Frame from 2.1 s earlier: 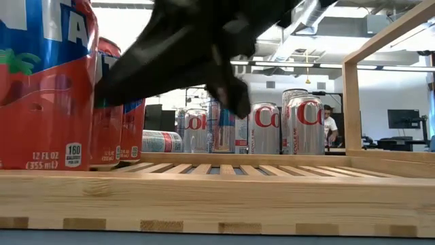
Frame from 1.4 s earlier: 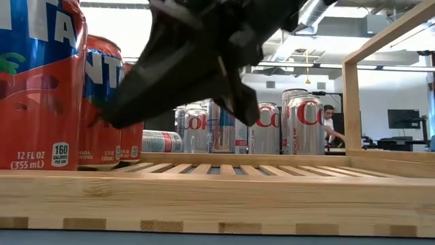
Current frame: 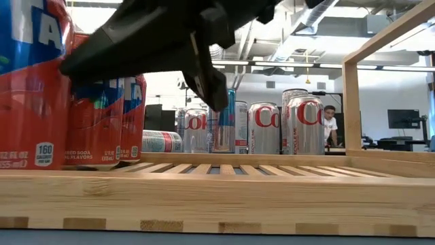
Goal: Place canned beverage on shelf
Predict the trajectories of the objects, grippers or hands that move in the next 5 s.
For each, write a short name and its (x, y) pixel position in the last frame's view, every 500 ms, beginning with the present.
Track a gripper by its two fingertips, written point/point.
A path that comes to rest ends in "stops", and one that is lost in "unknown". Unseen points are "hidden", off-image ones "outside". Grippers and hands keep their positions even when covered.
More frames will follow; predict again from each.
robot's left gripper: (91, 55)/(81, 26) (91, 55)/(81, 25) (91, 54)/(80, 24) (92, 54)/(82, 25) (92, 51)/(81, 19) (96, 21)/outside outside outside outside outside (95, 3)/outside
robot's right gripper: (73, 75)/(73, 75) (117, 85)/(117, 85) (140, 92)/(140, 92) (130, 85)/(130, 85) (182, 63)/(182, 63) (248, 10)/(248, 10) (268, 31)/(268, 31) (261, 57)/(262, 58) (262, 80)/(263, 79) (239, 56)/(241, 56) (223, 42)/(222, 48)

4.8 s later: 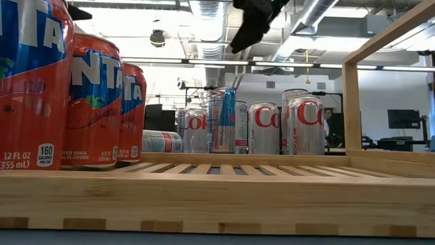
robot's left gripper: (94, 5)/outside outside stops
robot's right gripper: (229, 46)/(230, 52) (222, 46)/(222, 47) (228, 54)/(225, 58) (233, 80)/(219, 77) (234, 89)/(213, 81) (231, 97)/(209, 88) (234, 109)/(211, 100) (231, 98)/(209, 90) (231, 88)/(207, 80) (230, 95)/(206, 88) (232, 99)/(207, 92)

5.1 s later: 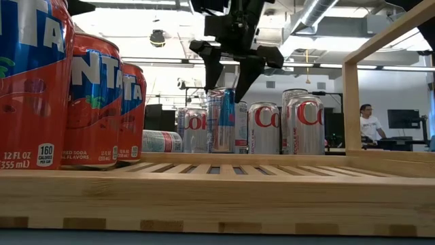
blue and silver Red Bull can: (222, 122) (222, 122) (221, 120) (216, 93) (212, 73) (201, 75) (196, 111) (208, 143) (222, 142) (243, 141) (243, 141)
robot's left gripper: outside outside outside outside outside (96, 4)/outside (96, 5)/outside (96, 5)/outside (96, 7)/outside (96, 12)/outside (95, 17)/outside
robot's right gripper: (232, 99)/(208, 93) (227, 98)/(210, 93) (225, 97)/(217, 94) (219, 57)/(219, 57) (222, 38)/(226, 43) (203, 34)/(210, 42) (207, 53)/(213, 58) (207, 56)/(208, 58) (200, 34)/(190, 53) (211, 37)/(191, 64) (258, 97)/(216, 105)

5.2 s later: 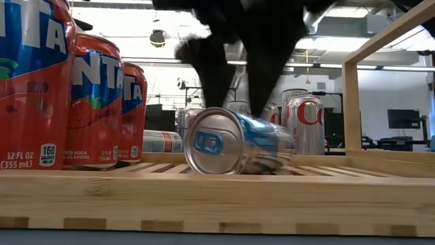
blue and silver Red Bull can: (239, 142) (228, 124) (218, 106) (211, 70) (213, 91) (217, 84) (225, 64) (283, 68) (322, 106) (328, 125) (329, 134)
robot's left gripper: (95, 17)/outside (95, 18)/outside (95, 18)/outside (95, 19)/outside (94, 19)/outside (94, 22)/outside (95, 24)/outside (94, 26)/(91, 2) (93, 27)/(94, 6) stops
robot's right gripper: (257, 122)/(219, 126) (278, 161)/(248, 159) (201, 142)/(201, 138) (193, 73)/(208, 72) (188, 84)/(203, 87) (206, 82)/(221, 86) (211, 51)/(226, 53) (277, 54)/(289, 57) (310, 97)/(323, 101) (315, 120)/(329, 121) (316, 128)/(330, 131)

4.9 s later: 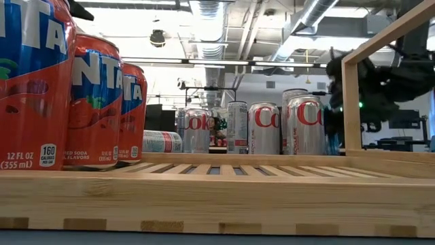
blue and silver Red Bull can: (330, 134) (324, 135) (321, 134) (318, 134) (317, 134) (317, 134) (317, 134) (317, 134) (317, 134) (311, 110) (284, 70)
robot's right gripper: (315, 125)/(329, 126) (306, 126)/(323, 128) (302, 111)/(321, 113) (301, 73)/(319, 75) (304, 59)/(315, 60) (311, 95)/(315, 93) (313, 101)/(316, 100) (312, 107)/(316, 108) (317, 117)/(319, 117) (321, 104)/(322, 105) (287, 46)/(290, 49)

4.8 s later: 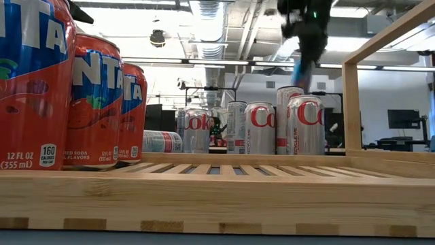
blue and silver Red Bull can: (302, 80) (257, 55) (229, 57) (214, 71) (205, 80) (199, 88) (194, 96) (193, 103) (191, 110) (192, 110) (187, 111)
robot's right gripper: (303, 70)/(306, 71) (268, 29)/(269, 33) (230, 33)/(228, 37) (225, 43)/(221, 50) (211, 43)/(208, 52) (209, 59)/(205, 66) (209, 66)/(205, 74) (209, 70)/(205, 76) (208, 78)/(204, 84) (210, 81)/(206, 86) (204, 77)/(199, 85)

